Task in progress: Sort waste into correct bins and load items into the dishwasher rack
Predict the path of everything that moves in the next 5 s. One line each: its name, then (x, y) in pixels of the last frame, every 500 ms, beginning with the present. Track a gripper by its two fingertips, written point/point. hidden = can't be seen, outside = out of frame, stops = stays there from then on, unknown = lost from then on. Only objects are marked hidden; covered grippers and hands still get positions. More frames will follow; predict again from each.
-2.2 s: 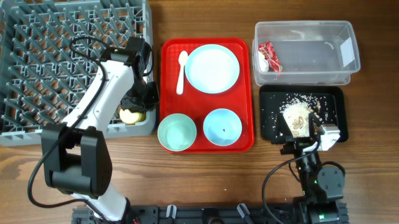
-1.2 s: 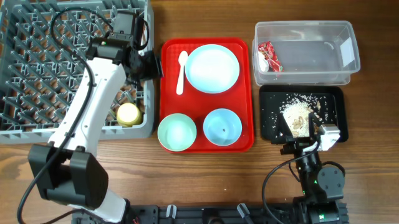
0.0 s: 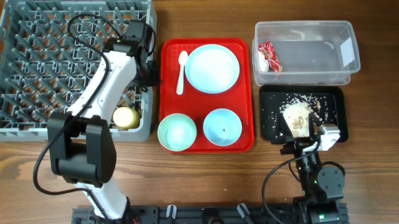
white plastic spoon: (181, 72) (181, 72) (181, 72) (181, 72) (181, 72) (181, 72) (180, 73) (172, 76) (138, 70) (137, 78) hidden
robot's left gripper: (135, 84)/(155, 81) (154, 56)/(172, 54) (168, 74)/(182, 74) (171, 71)/(184, 71) (174, 71)/(184, 71) (175, 71)/(184, 71) (179, 72)/(179, 72) (170, 74)/(171, 74) (133, 58)/(142, 58) (140, 60)/(156, 60) (178, 89)/(192, 89)

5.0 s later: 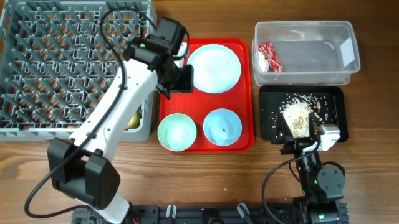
light blue bowl: (223, 127) (223, 127) (223, 127) (223, 126) (188, 96) (129, 45) (115, 36) (111, 36) (108, 36) (112, 37) (121, 42)
robot's left gripper: (178, 89)/(192, 89) (194, 117)/(212, 119) (199, 123)/(208, 123) (203, 126)/(204, 126) (194, 112)/(194, 112) (115, 48)/(115, 48) (99, 39)/(99, 39) (104, 33)/(104, 33) (101, 33)/(101, 33) (104, 34)/(104, 34) (109, 37)/(112, 38)

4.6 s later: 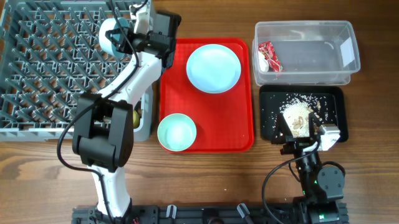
light blue bowl: (114, 37) (123, 43) (128, 49) (130, 54) (132, 58) stops
mint green bowl: (177, 132) (177, 132) (177, 132) (177, 132) (177, 132) (179, 132) (188, 129) (198, 127) (187, 116) (164, 94) (108, 70)
robot's left gripper: (107, 34)/(107, 34) (112, 36)/(120, 39) (144, 36)/(161, 44) (172, 86)/(190, 86) (162, 116)/(178, 115) (157, 132)/(172, 131) (173, 134)/(178, 133) (175, 131)/(186, 129) (181, 132)/(181, 132) (149, 95)/(149, 95) (80, 72)/(80, 72)

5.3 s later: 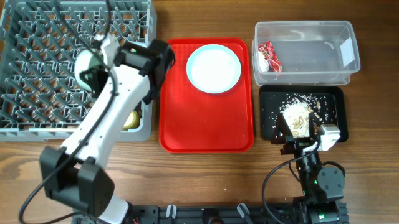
mint green bowl: (92, 70) (102, 85) (102, 82) (103, 80) (104, 77) (104, 74) (99, 74) (94, 73) (91, 60) (88, 48) (86, 39)
robot's left gripper: (81, 77)/(81, 77) (92, 90)/(92, 90) (91, 91)/(92, 91) (93, 93)/(95, 92) (94, 92)/(98, 91) (66, 93)/(81, 82) (94, 94)/(98, 92) (71, 83)/(71, 83) (57, 59)/(57, 59) (74, 45)/(74, 45) (80, 30)/(80, 30)

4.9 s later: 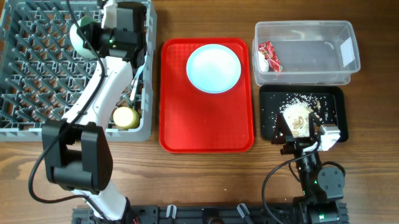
mint green bowl: (85, 38) (88, 41) (90, 44) (94, 48) (87, 44) (91, 46) (94, 45) (92, 45) (98, 48) (107, 51) (115, 54)
robot's left gripper: (78, 31)/(78, 31) (83, 33)/(83, 33) (79, 33)/(79, 33) (87, 39)/(87, 39) (77, 34)/(77, 34) (85, 36)/(85, 36) (89, 40)/(89, 40) (88, 35)/(88, 35) (94, 39)/(94, 39) (103, 28)/(114, 35) (148, 30)/(167, 34)

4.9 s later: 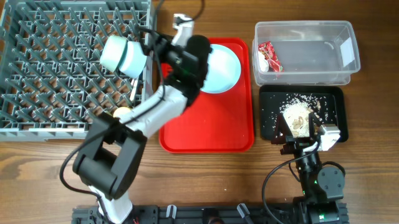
light blue plate: (214, 68) (214, 68) (214, 68) (212, 70) (210, 73) (208, 75) (147, 47) (97, 43) (60, 47) (59, 48) (66, 47)
robot's left gripper: (138, 28)/(155, 33) (179, 45)/(205, 50) (165, 68)/(189, 63) (175, 77)/(195, 72) (184, 67)/(197, 65) (186, 76)/(186, 76) (119, 44)/(119, 44) (59, 41)/(59, 41) (41, 41)/(41, 41) (50, 31)/(50, 31) (55, 30)/(55, 30)

